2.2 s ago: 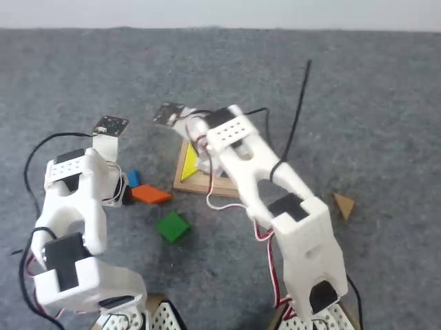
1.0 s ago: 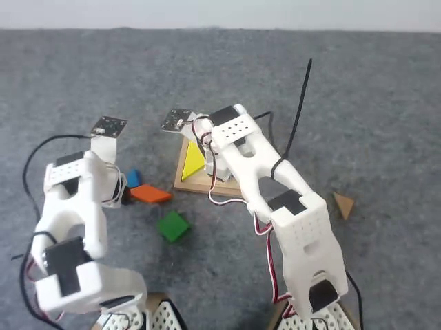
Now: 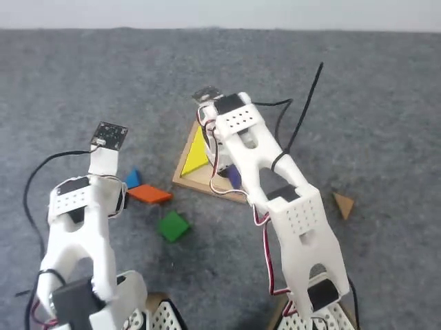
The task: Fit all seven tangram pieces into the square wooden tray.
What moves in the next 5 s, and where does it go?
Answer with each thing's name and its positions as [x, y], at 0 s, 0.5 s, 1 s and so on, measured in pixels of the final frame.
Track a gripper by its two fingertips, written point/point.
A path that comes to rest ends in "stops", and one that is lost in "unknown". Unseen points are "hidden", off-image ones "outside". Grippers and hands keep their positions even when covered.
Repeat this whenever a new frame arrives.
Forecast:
square wooden tray: [220, 159] [221, 159] [221, 159] [221, 159] [221, 159] [221, 159] [221, 159] [221, 159] [221, 159] [221, 159] [223, 171]
large yellow triangle: [200, 153] [201, 152] [201, 152] [201, 152] [201, 152] [201, 152] [201, 152] [201, 152] [201, 152] [201, 152] [204, 173]
large red triangle: hidden [228, 141] [228, 141] hidden hidden hidden hidden [228, 141] hidden [228, 141] [221, 152]
purple triangle: [234, 173] [230, 157] [223, 175] [220, 177] [222, 179] [226, 181] [234, 182] [235, 182] [236, 182] [236, 182] [246, 186]
right gripper: [225, 174]/[240, 163] [221, 152]/[239, 146] [225, 146]/[242, 141] [209, 177]/[222, 166] [212, 179]/[225, 168] [217, 180]/[228, 168] [225, 174]/[235, 164] [226, 172]/[236, 162] [232, 164]/[242, 155] [243, 152]/[253, 145] [246, 160]/[256, 153]

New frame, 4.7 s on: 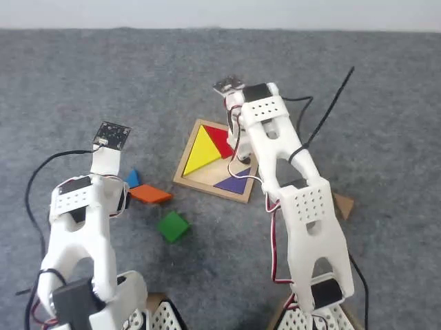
square wooden tray: [221, 159] [225, 179] [227, 179] [227, 179] [227, 179] [227, 179] [227, 179] [227, 179] [226, 178] [225, 172] [224, 169]
large yellow triangle: [201, 152] [205, 186] [208, 187] [208, 187] [208, 187] [208, 187] [208, 187] [208, 187] [208, 185] [206, 177] [205, 173]
large red triangle: [228, 141] [216, 160] [217, 160] [217, 160] [217, 160] [217, 160] [217, 160] [217, 160] [217, 159] [218, 153] [219, 149]
purple triangle: [236, 182] [254, 188] [256, 186] [256, 186] [256, 186] [256, 186] [256, 186] [256, 186] [256, 186] [252, 183] [250, 181]
right gripper: [245, 162]/[256, 155] [247, 159]/[256, 151] [247, 155]/[256, 148] [248, 153]/[258, 147] [248, 151]/[259, 146] [249, 148]/[260, 144] [249, 146]/[260, 142] [249, 155]/[259, 149] [249, 161]/[258, 154] [248, 157]/[259, 153] [246, 145]/[258, 142]

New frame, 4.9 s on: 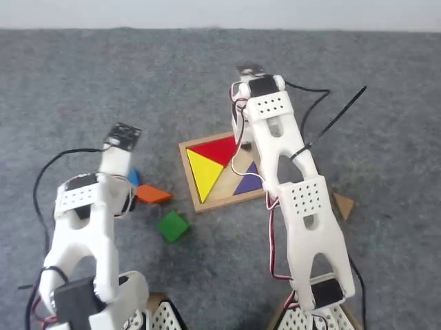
orange parallelogram: [150, 194] [150, 194] [150, 193] [151, 192] [151, 190] [152, 190] [156, 186] [199, 173] [237, 165] [247, 156] [247, 157]
left gripper: [116, 199]/[128, 204] [128, 182]/[137, 197] [141, 178]/[143, 201] [143, 179]/[145, 200] [146, 180]/[147, 199] [147, 181]/[147, 199] [151, 178]/[159, 192] [192, 167]/[207, 173] [229, 161]/[246, 164] [239, 154]/[255, 156] [239, 155]/[256, 156]
right gripper: [247, 148]/[258, 145] [264, 137]/[277, 133] [325, 156]/[339, 151] [319, 169]/[332, 164] [312, 183]/[325, 177] stops

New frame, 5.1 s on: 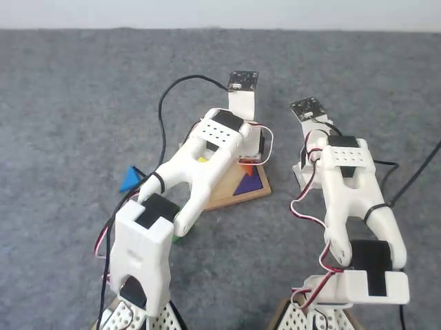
orange parallelogram: [247, 157] [248, 157] [250, 162] [255, 165] [256, 167] [257, 168] [258, 168] [256, 168] [253, 169] [254, 170] [257, 171]
left gripper: [239, 155]/[256, 156] [240, 155]/[256, 156] [242, 159]/[258, 160] [247, 162]/[263, 163] [247, 162]/[267, 162] [220, 153]/[246, 150] [154, 130]/[185, 122] [141, 128]/[174, 119] [142, 128]/[174, 119] [145, 129]/[177, 120] [146, 129]/[178, 121]
right gripper: [311, 184]/[324, 179] [311, 182]/[324, 177] [311, 179]/[324, 175] [311, 179]/[324, 175] [311, 180]/[324, 175] [297, 176]/[311, 172] [262, 161]/[280, 159] [248, 162]/[267, 160] [244, 165]/[263, 163] [243, 171]/[263, 165] [243, 174]/[265, 167]

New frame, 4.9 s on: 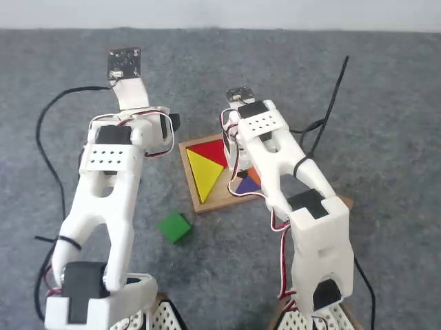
orange parallelogram: [256, 171] [260, 168] [260, 164] [262, 157] [263, 151] [268, 151] hidden hidden hidden hidden [296, 179]
left gripper: [146, 129]/[178, 121] [146, 129]/[178, 121] [146, 129]/[178, 121] [146, 129]/[178, 121] [146, 129]/[178, 121] [146, 128]/[178, 119] [145, 127]/[177, 118] [137, 124]/[169, 114] [133, 122]/[165, 112] stops
right gripper: [242, 175]/[264, 168] [247, 171]/[269, 164] [247, 159]/[269, 155] [249, 154]/[270, 149] [251, 148]/[271, 143] [259, 152]/[275, 142] [260, 145]/[267, 131] [242, 131]/[253, 119] [236, 96]/[247, 95] [288, 132]/[307, 131] [287, 179]/[308, 180]

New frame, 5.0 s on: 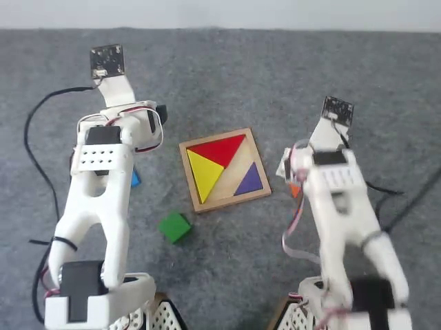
orange parallelogram: [296, 179] [296, 179] [299, 178] [297, 177] [261, 167] [245, 157] [245, 151] hidden hidden hidden [249, 145]
right gripper: [287, 179]/[308, 180] [287, 174]/[308, 178] [290, 171]/[310, 177] [287, 170]/[306, 175] [252, 165]/[269, 162] [236, 157]/[253, 150] [236, 151]/[253, 145] [237, 150]/[255, 142] [238, 152]/[255, 140] [242, 146]/[260, 131] [249, 134]/[268, 116]

